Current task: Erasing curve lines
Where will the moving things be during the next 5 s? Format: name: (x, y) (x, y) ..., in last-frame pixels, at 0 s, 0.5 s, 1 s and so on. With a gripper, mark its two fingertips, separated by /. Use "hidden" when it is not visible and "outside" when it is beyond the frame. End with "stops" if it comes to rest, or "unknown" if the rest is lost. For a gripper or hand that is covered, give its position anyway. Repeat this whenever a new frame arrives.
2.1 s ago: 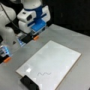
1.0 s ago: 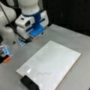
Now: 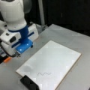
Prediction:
gripper: (20, 56)/(31, 48) (16, 59)/(27, 51) (14, 66)/(26, 57) (14, 71)/(26, 62) (16, 73)/(27, 63) (19, 76)/(30, 66) (20, 79)/(30, 69) (20, 84)/(31, 74) (20, 88)/(31, 77) (21, 88)/(32, 78) (22, 88)/(33, 78)

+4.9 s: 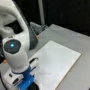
gripper: (21, 88)/(32, 78) (23, 88)/(34, 79) (24, 88)/(34, 80) outside/(35, 81) (26, 88)/(33, 81) (30, 84)/(31, 83) (30, 82)/(30, 82) (27, 81)/(30, 78) (24, 84)/(34, 75) (24, 85)/(34, 76) (24, 86)/(34, 77)

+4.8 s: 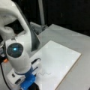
black whiteboard eraser: (30, 84) (30, 84) (30, 84) (30, 84) (30, 84) (31, 84) (31, 82) (31, 78) (31, 73) (30, 74) (29, 75)
gripper: (24, 86)/(34, 77) (24, 87)/(35, 78) (24, 87)/(35, 78) (24, 88)/(35, 79) (27, 86)/(33, 81) (27, 86)/(33, 81) (27, 84)/(34, 79) (26, 77)/(33, 72) (26, 74)/(34, 70) (22, 75)/(31, 72) (24, 74)/(32, 72)

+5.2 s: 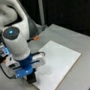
black whiteboard eraser: (31, 75) (35, 73) (39, 73) (37, 73) (36, 73) (36, 73) (37, 73) (39, 73) (41, 73) (42, 73) (44, 73)
gripper: (26, 74)/(34, 71) (31, 72)/(38, 70) (35, 72)/(42, 70) (34, 72)/(41, 70) (32, 71)/(39, 69) (33, 72)/(40, 70) (35, 73)/(42, 70) (36, 73)/(42, 70) (39, 72)/(45, 69) (40, 72)/(47, 69) (40, 72)/(47, 69)

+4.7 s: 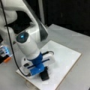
black whiteboard eraser: (43, 73) (45, 72) (48, 72) (50, 72) (54, 70) (54, 68) (50, 66) (41, 66) (33, 72) (26, 78) (28, 82)
gripper: (40, 72)/(47, 69) (41, 72)/(48, 69) (44, 72)/(50, 69) (47, 71)/(53, 68) (50, 70)/(57, 66) (52, 68)/(59, 65) (46, 63)/(53, 61) (36, 66)/(44, 63) (26, 75)/(33, 71) (21, 80)/(27, 74) (24, 85)/(30, 79)

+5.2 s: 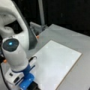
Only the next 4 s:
black whiteboard eraser: (29, 83) (30, 84) (31, 84) (31, 84) (32, 84) stops
gripper: (25, 86)/(31, 80) (26, 87)/(32, 80) (26, 87)/(32, 81) (27, 87)/(33, 80) (28, 87)/(34, 81) (27, 88)/(36, 80) (26, 88)/(37, 79) (27, 86)/(40, 78) (32, 71)/(43, 63)

